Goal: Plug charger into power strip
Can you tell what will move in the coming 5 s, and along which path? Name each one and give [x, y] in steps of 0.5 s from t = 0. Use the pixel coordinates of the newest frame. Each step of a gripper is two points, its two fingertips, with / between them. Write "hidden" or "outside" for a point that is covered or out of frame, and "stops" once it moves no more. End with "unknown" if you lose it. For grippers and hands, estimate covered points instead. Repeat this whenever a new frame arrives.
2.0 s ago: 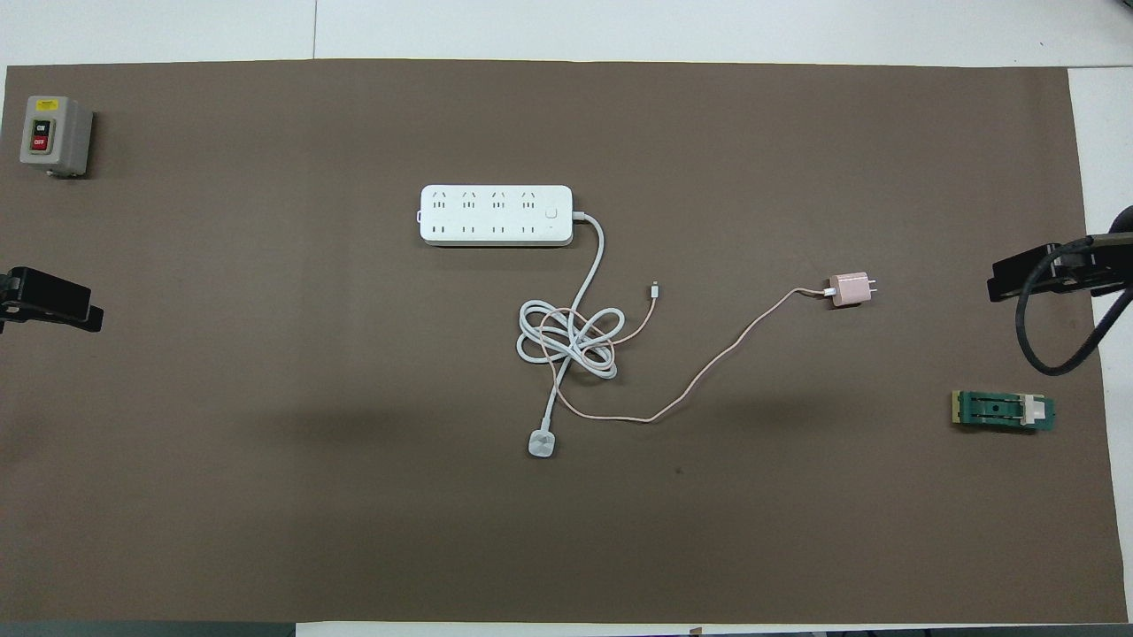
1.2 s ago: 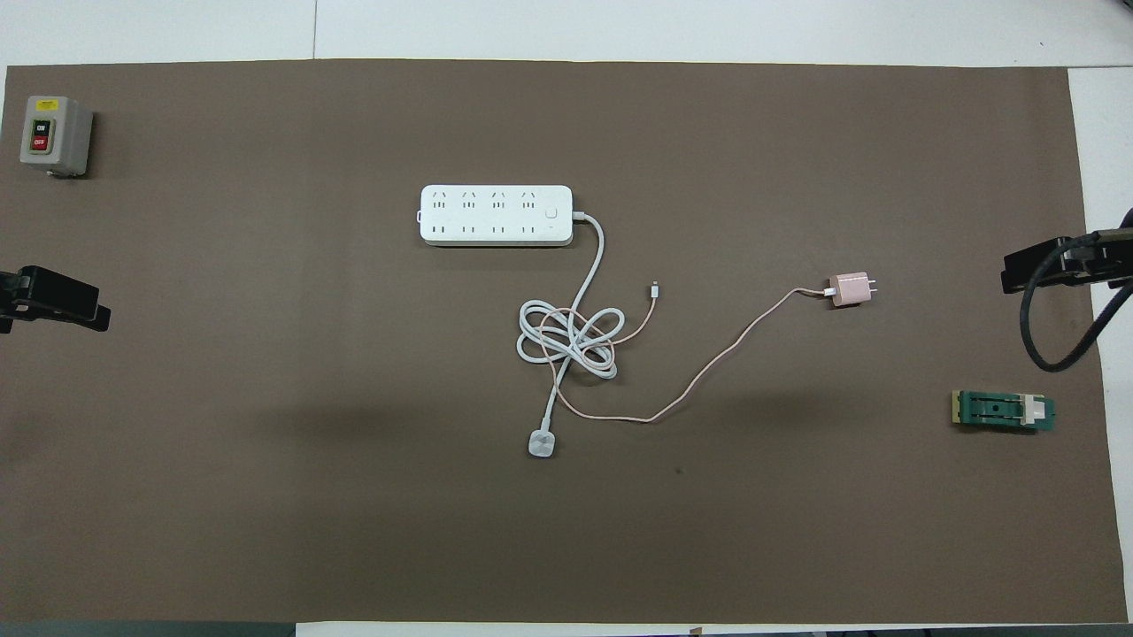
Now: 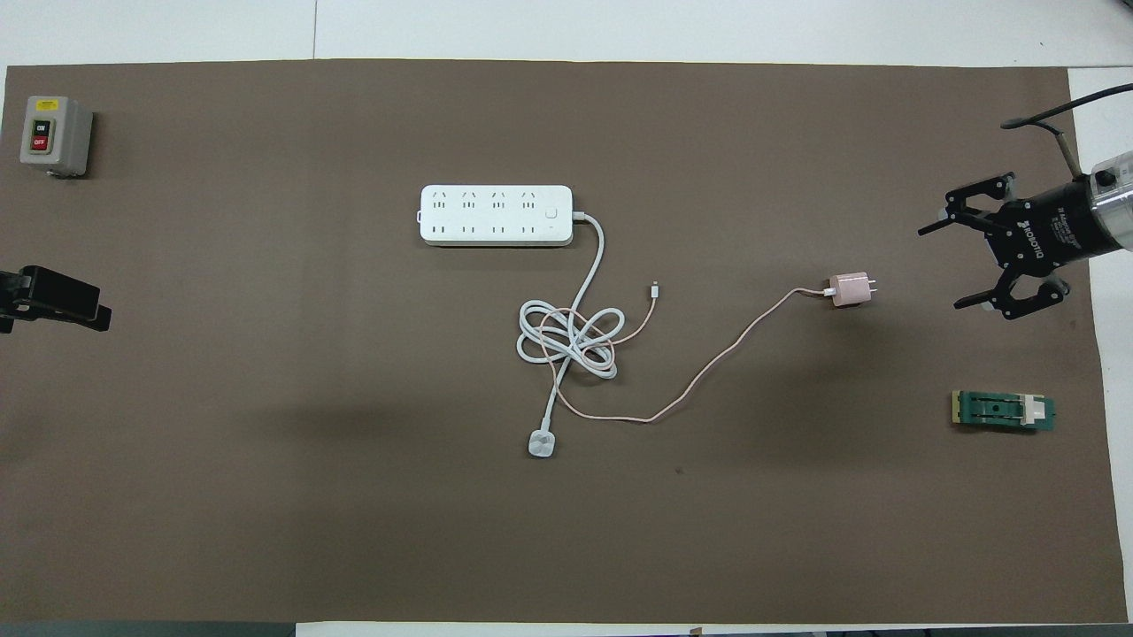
pink charger: [850, 288] [850, 288] [850, 288] [850, 288] [849, 288] [843, 280] [809, 249] [737, 217] [655, 189] [571, 194] [481, 219]
robot's left gripper: [99, 320]/[7, 324] [100, 313]/[10, 319] [88, 299]/outside [143, 278]/[71, 304] [205, 259]/[146, 286] [263, 234]/[226, 267] [298, 213]/[278, 251] [339, 222]/[341, 247] [337, 257]/[354, 279] [339, 262]/[362, 288] [380, 241]/[399, 268]
robot's right gripper: [955, 299]/[922, 232] [896, 301]/[876, 238] [875, 310]/[858, 249] [861, 318]/[843, 260] [851, 310]/[838, 260] [844, 298]/[836, 266] [806, 265]/[800, 235] [753, 227]/[747, 193] [651, 210]/[648, 173] [531, 225]/[530, 187] [461, 252]/[461, 214]

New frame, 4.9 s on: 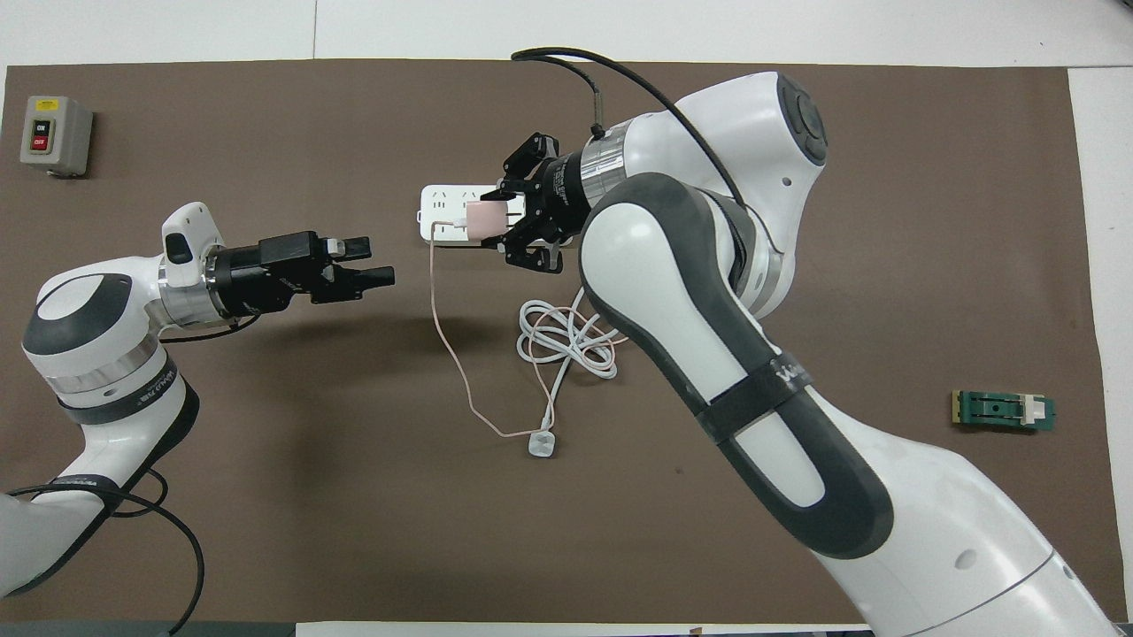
pink charger: [485, 218] [455, 232] [446, 235] stops
robot's left gripper: [381, 243]/[400, 269] [380, 233]/[400, 257] [376, 213]/[397, 237] [382, 211]/[403, 234] [426, 223]/[438, 243] [428, 243]/[439, 259] [425, 238]/[437, 254] [421, 220]/[435, 238] [431, 222]/[442, 239] [444, 226]/[448, 233] [445, 227]/[449, 233]

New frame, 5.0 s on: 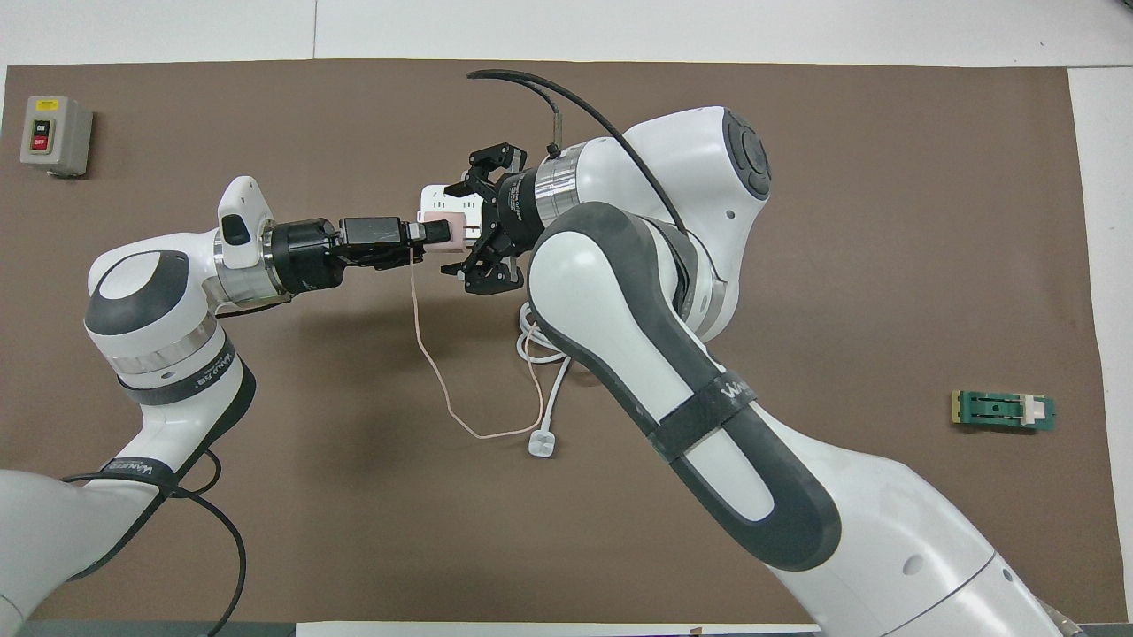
pink charger: [443, 230] [422, 237] [349, 249] [264, 241] [209, 244] [174, 224] [141, 213] [116, 215] [112, 202] [117, 183] [121, 170]
robot's left gripper: [445, 227]/[449, 233] [440, 225]/[444, 231] [347, 253]/[347, 258] [276, 242]/[270, 248] [203, 247]/[190, 251] [182, 235]/[165, 240] [136, 198]/[118, 211] [123, 209]/[102, 223] [123, 159]/[106, 180] stops
robot's right gripper: [448, 264]/[450, 196] [467, 253]/[473, 177] [558, 190]/[572, 115] [672, 142]/[691, 64] [771, 146]/[775, 62] [858, 179]/[822, 108] [974, 192]/[899, 162] [1096, 216]/[997, 215] [1113, 265]/[1010, 269] [1107, 278]/[1004, 283] [1118, 297]/[1013, 302]

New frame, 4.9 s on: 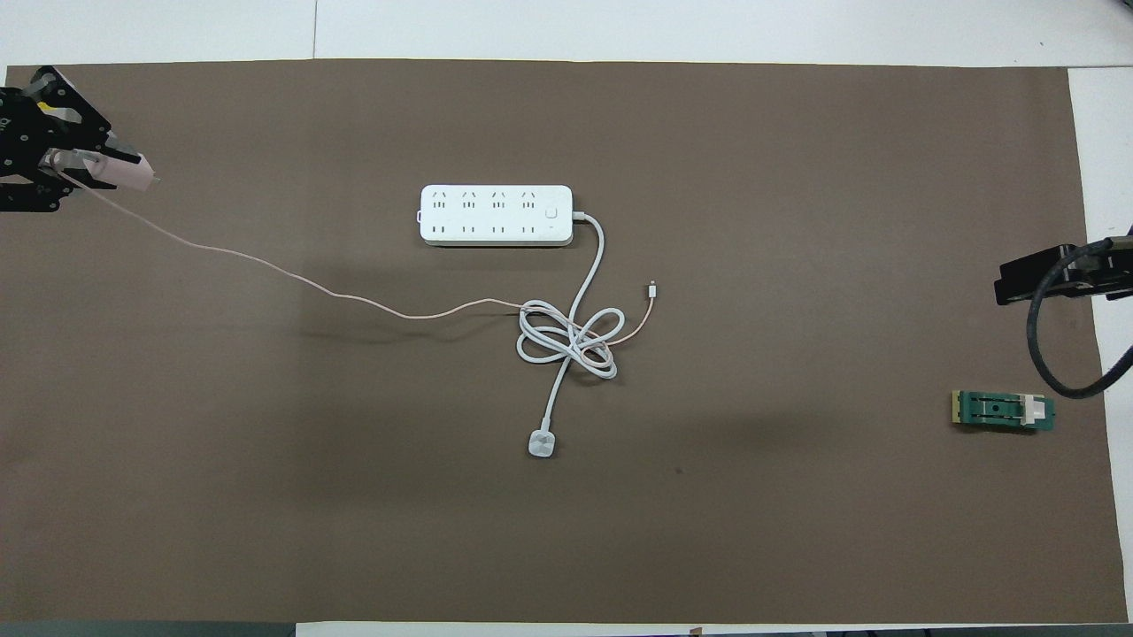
pink charger: [120, 170] [124, 171] [127, 171] [130, 172] [133, 173] [136, 173] [166, 177] [222, 177] [273, 177] [323, 181] [378, 194]
robot's left gripper: [123, 159]/[106, 180] [130, 158]/[114, 181] [130, 158]/[114, 181] [137, 160]/[123, 184] [138, 160]/[124, 184] [138, 160]/[124, 184] [211, 167]/[195, 190] [274, 169]/[259, 191] [286, 165]/[276, 189] [333, 167]/[331, 190] [377, 188]/[377, 209]
robot's right gripper: [1110, 287]/[1006, 291] [1126, 310]/[1019, 315] stops

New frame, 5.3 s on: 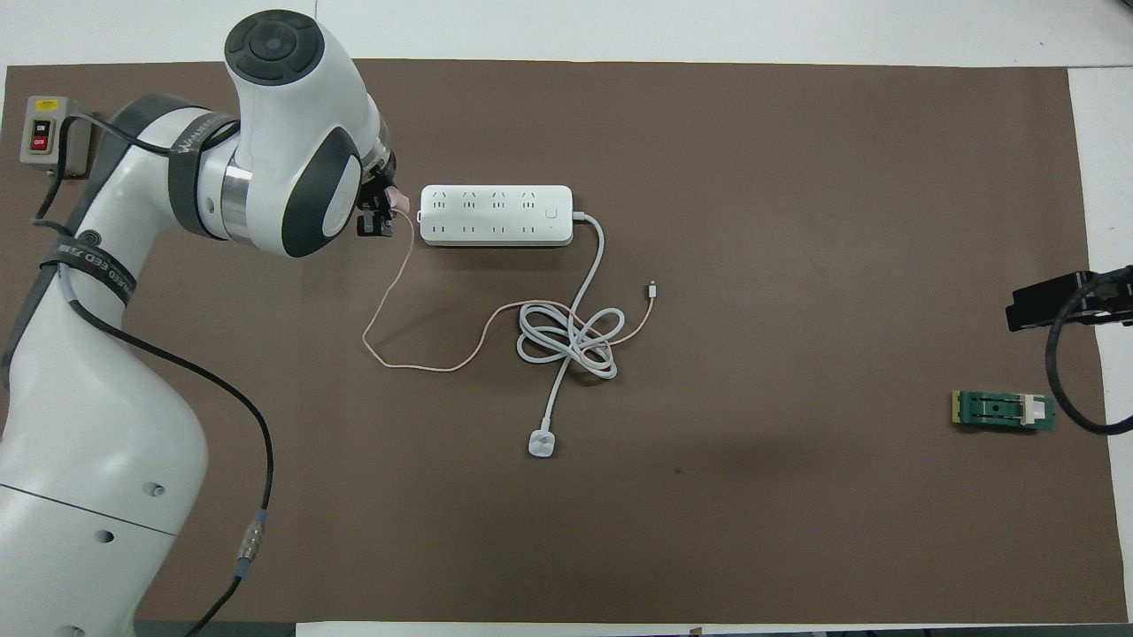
pink charger: [393, 202] [419, 215] [438, 225] stops
robot's left gripper: [389, 194]/[389, 215] [422, 210]/[423, 231] [432, 218]/[432, 238] [438, 224]/[438, 245] [427, 223]/[427, 243] [429, 224]/[428, 244] [431, 219]/[430, 239] stops

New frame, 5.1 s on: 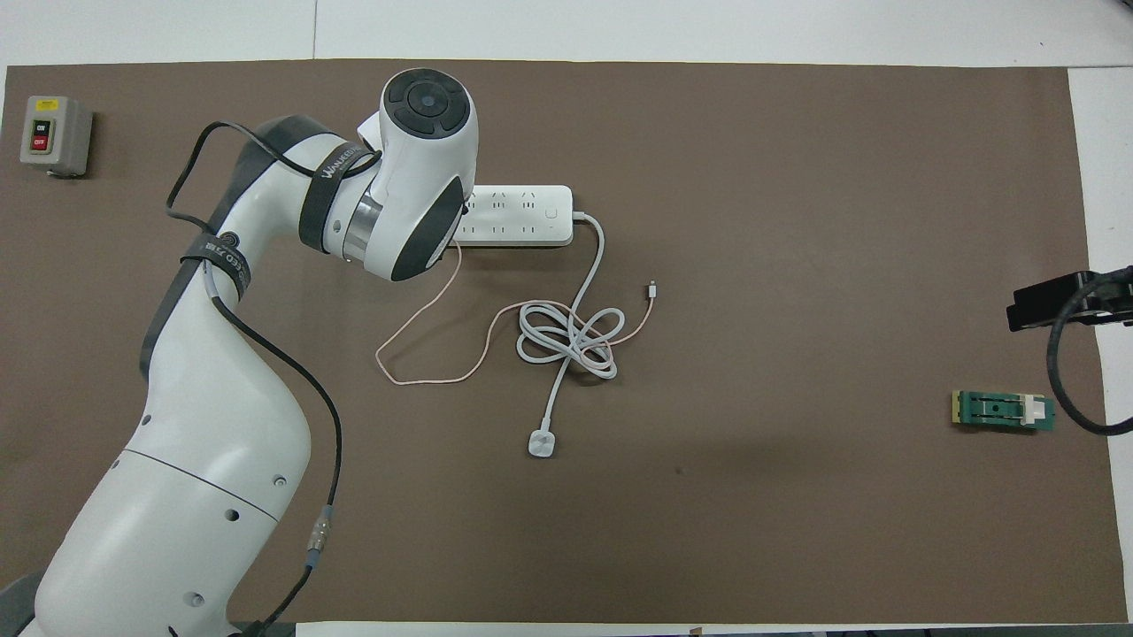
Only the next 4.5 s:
robot's left gripper: [437, 218]/[435, 237] [444, 212]/[442, 243] [421, 162]/[417, 228] [337, 136]/[305, 206] [188, 135]/[124, 187] [33, 190]/outside [47, 285]/outside [57, 281]/outside [68, 286]/outside [73, 294]/outside

